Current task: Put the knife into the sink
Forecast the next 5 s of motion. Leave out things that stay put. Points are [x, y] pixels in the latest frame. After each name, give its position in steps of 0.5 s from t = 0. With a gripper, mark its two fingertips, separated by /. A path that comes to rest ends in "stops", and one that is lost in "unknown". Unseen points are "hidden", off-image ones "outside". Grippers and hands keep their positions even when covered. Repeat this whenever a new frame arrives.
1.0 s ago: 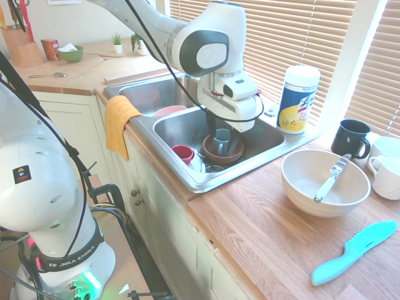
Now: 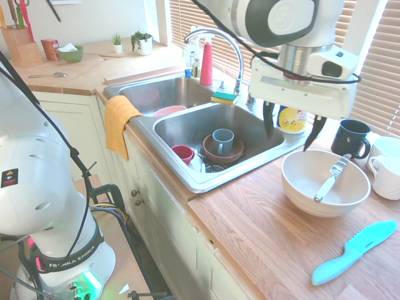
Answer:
silver table knife: [333, 178] [333, 178] [333, 178] [333, 178] [333, 178] [328, 168] [318, 147] [293, 125] [244, 133] [229, 144] [228, 153]
gripper: [303, 148]/[270, 136] [349, 172]/[311, 157] [354, 194]/[317, 176] [349, 200]/[312, 182] [341, 195]/[317, 183] [334, 192]/[326, 188] [336, 178]/[332, 176] [292, 133]/[289, 131] [241, 138]/[240, 137] [222, 152]/[221, 151] [222, 168]/[221, 167]

